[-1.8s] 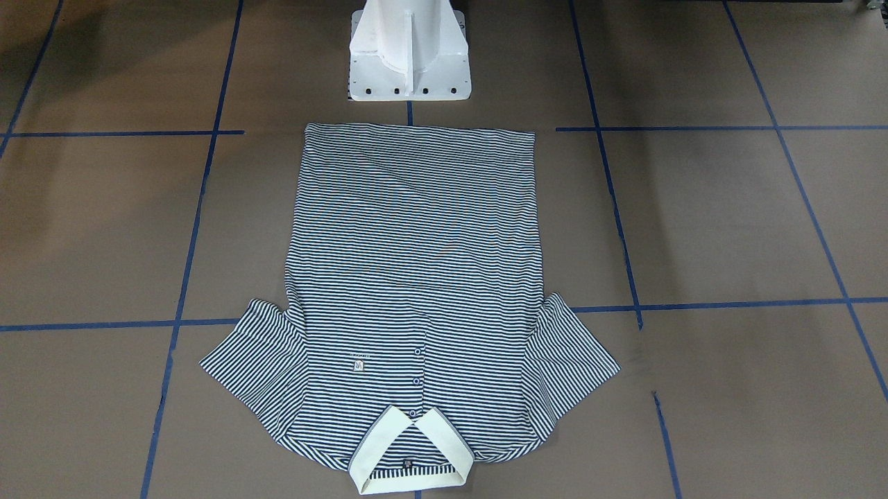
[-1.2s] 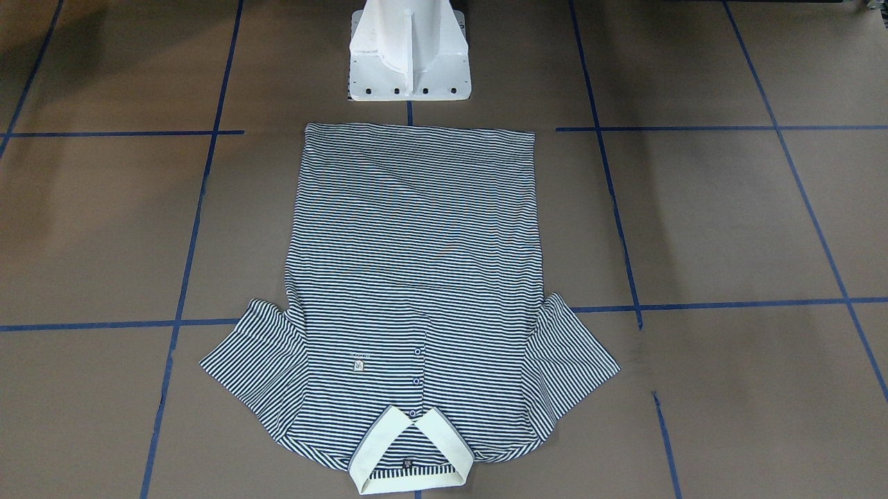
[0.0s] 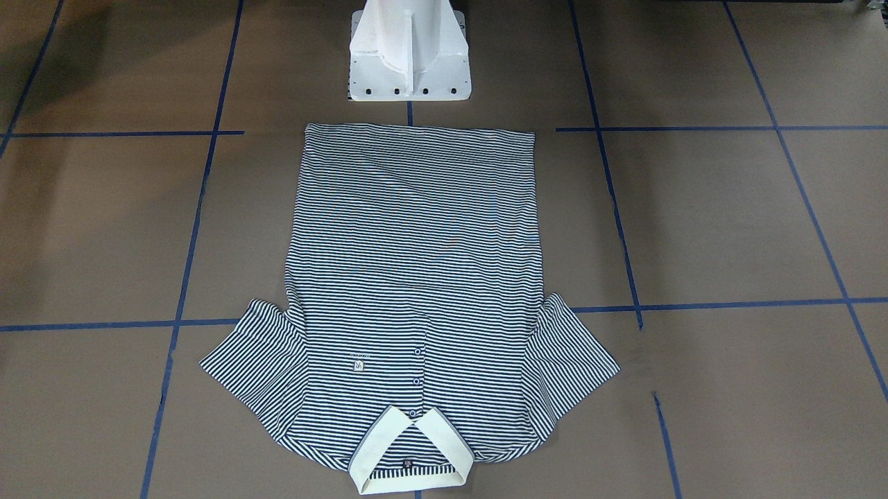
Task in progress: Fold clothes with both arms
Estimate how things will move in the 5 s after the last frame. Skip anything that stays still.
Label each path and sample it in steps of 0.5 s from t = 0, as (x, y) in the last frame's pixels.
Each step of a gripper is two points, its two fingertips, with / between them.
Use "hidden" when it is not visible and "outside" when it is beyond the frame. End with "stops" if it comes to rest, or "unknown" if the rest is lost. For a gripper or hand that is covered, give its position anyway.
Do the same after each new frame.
robot's right gripper: outside outside (140, 333)/(85, 334) (229, 354)/(190, 349) (231, 359)/(197, 355) (217, 366)/(187, 364) (216, 367)/(187, 365) (218, 365)/(191, 363) (218, 364)/(194, 362) (217, 366)/(213, 366) (231, 367)/(230, 367)

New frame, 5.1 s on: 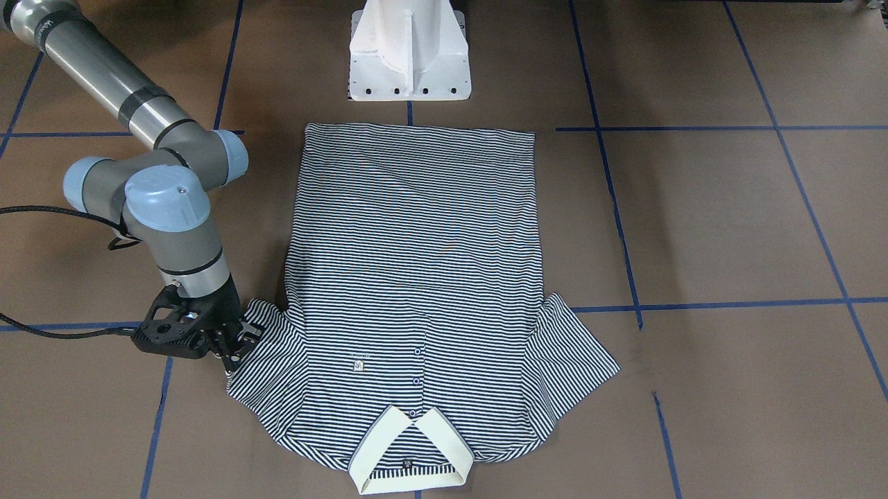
robot's left gripper: outside outside outside outside outside outside outside/(834, 266) (761, 335)/(702, 306) (675, 350)/(632, 343) (643, 367)/(610, 366) (632, 371)/(604, 371)
robot's right gripper: (237, 367)/(236, 367) (320, 357)/(320, 357) (353, 361)/(353, 361) (367, 363)/(363, 360) (380, 375)/(343, 356) (338, 376)/(279, 356) (215, 348)/(147, 345) (101, 306)/(37, 314) (52, 293)/outside stops

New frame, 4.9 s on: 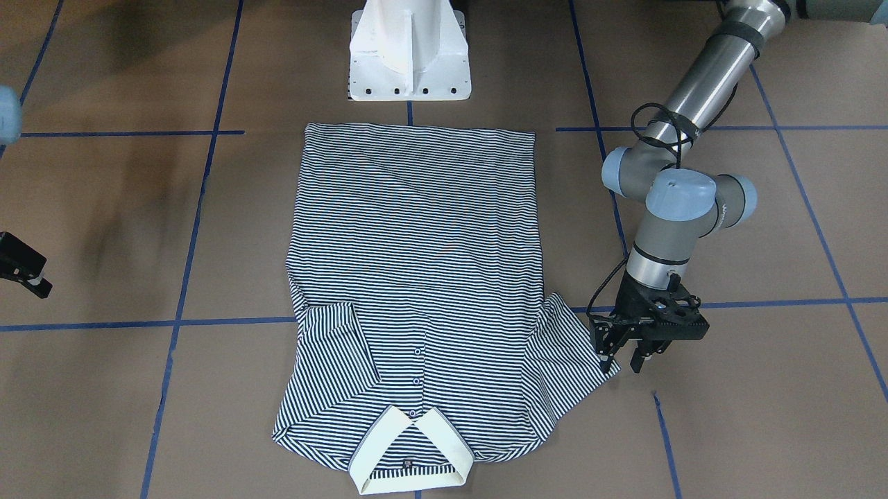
robot's left gripper: (633, 370)/(604, 370) (629, 372)/(602, 373) (622, 370)/(599, 370) (607, 369)/(606, 369) (586, 368)/(585, 368) (504, 351)/(503, 351) (476, 343)/(471, 344) (493, 310)/(452, 308) (546, 242)/(491, 232) (560, 185)/(509, 173) (551, 156)/(511, 154)
robot's right gripper: (47, 294)/outside (47, 294)/outside (46, 295)/outside (46, 295)/outside (47, 295)/outside (47, 296)/outside (49, 297)/outside (76, 285)/(16, 293) (222, 224)/(171, 226) (318, 136)/(277, 131) (326, 123)/(288, 117)

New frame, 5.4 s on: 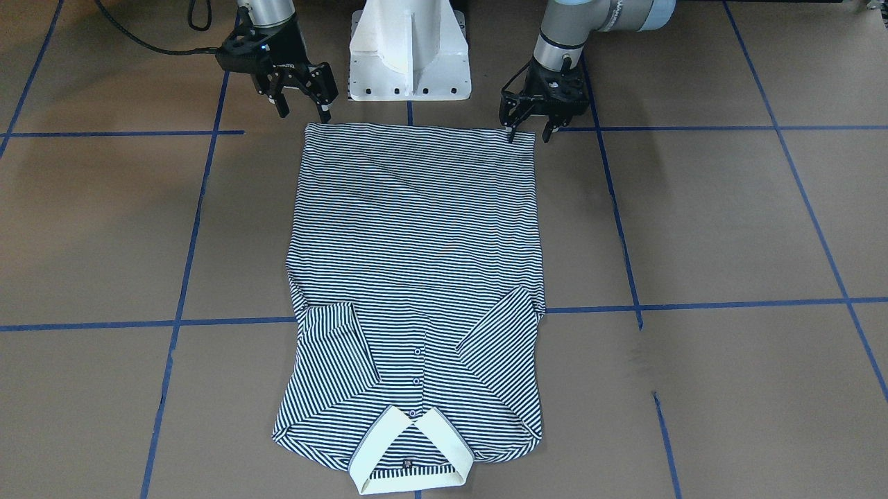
robot's left gripper: (542, 142)/(510, 142) (535, 134)/(505, 133) (534, 135)/(508, 134) (536, 138)/(511, 138) (535, 139)/(512, 139) (535, 140)/(514, 140) (528, 141)/(520, 141) (520, 137)/(520, 137) stops
robot's right gripper: (326, 122)/(288, 117) (326, 123)/(288, 117) (326, 123)/(287, 118) (326, 123)/(287, 118) (326, 123)/(287, 118) (325, 124)/(287, 118) (325, 124)/(287, 119) (328, 126)/(293, 120) (324, 134)/(307, 129) stops

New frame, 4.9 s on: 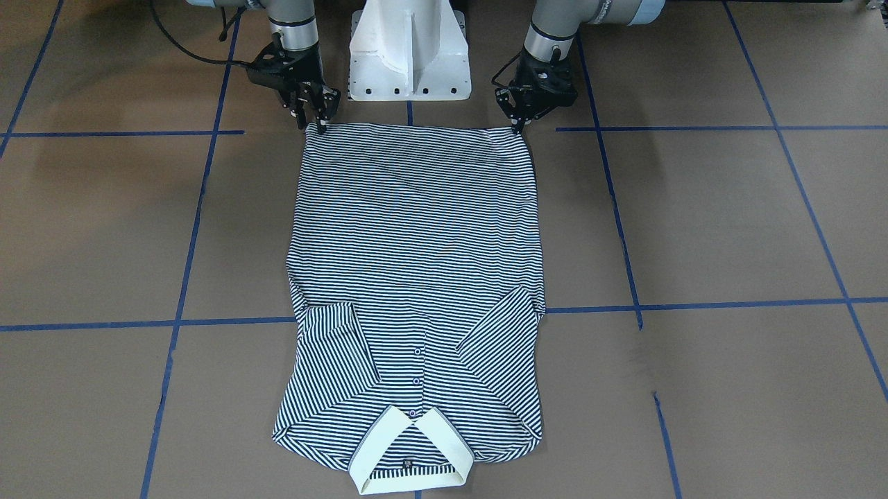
striped polo shirt with white collar: (413, 304) (413, 304) (413, 304) (409, 278) (404, 244) (404, 254) (404, 264) (403, 280) (401, 297) stops
robot's left gripper: (515, 134)/(515, 134) (515, 134)/(514, 134) (515, 134)/(515, 134) (509, 126)/(508, 126) (517, 52)/(516, 52) (526, 62)/(525, 62) (541, 150)/(540, 150) (536, 234)/(535, 234) (539, 317)/(539, 317) (537, 347)/(536, 347) (549, 344)/(528, 343)
robot's right gripper: (323, 134)/(304, 128) (322, 135)/(303, 130) (316, 134)/(314, 133) (311, 121)/(310, 121) (282, 45)/(281, 45) (280, 37)/(279, 36) (267, 115)/(266, 114) (253, 225)/(252, 224) (256, 314)/(255, 314) (261, 341)/(259, 340) (267, 342)/(256, 338)

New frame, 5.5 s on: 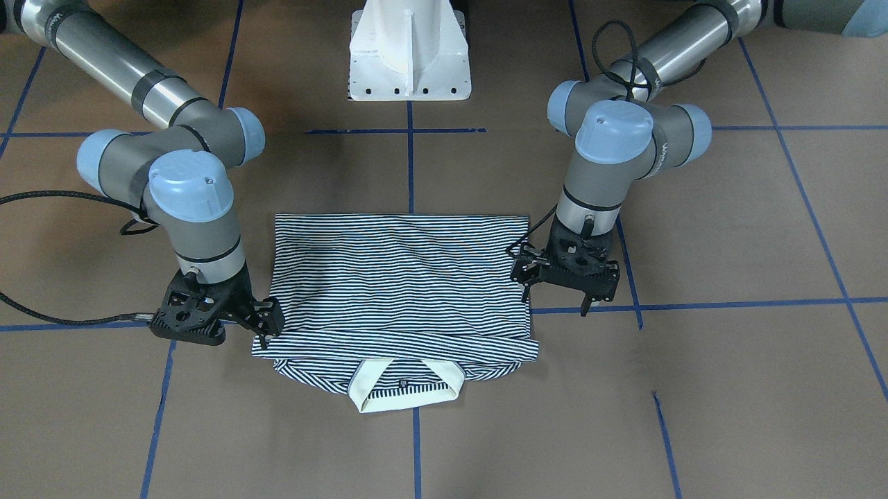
striped polo shirt with white collar: (400, 302) (400, 302) (400, 302) (400, 302) (415, 308) (436, 315) (457, 322) (472, 339) (485, 358) stops
robot's left gripper: (580, 313)/(526, 301) (579, 262)/(530, 251) (536, 226)/(514, 223) (530, 222)/(509, 220) (519, 221)/(517, 221) (547, 243)/(546, 243) (609, 318)/(609, 318) (621, 408)/(620, 408) (643, 433)/(640, 433) (663, 431)/(621, 422) (675, 427)/(615, 414)
robot's right gripper: (265, 344)/(213, 336) (239, 323)/(182, 320) (234, 315)/(176, 312) (231, 316)/(173, 312) (230, 316)/(173, 312) (230, 316)/(173, 312) (229, 317)/(171, 313) (227, 317)/(170, 313) (234, 315)/(177, 311) (302, 321)/(255, 309) (384, 350)/(352, 336)

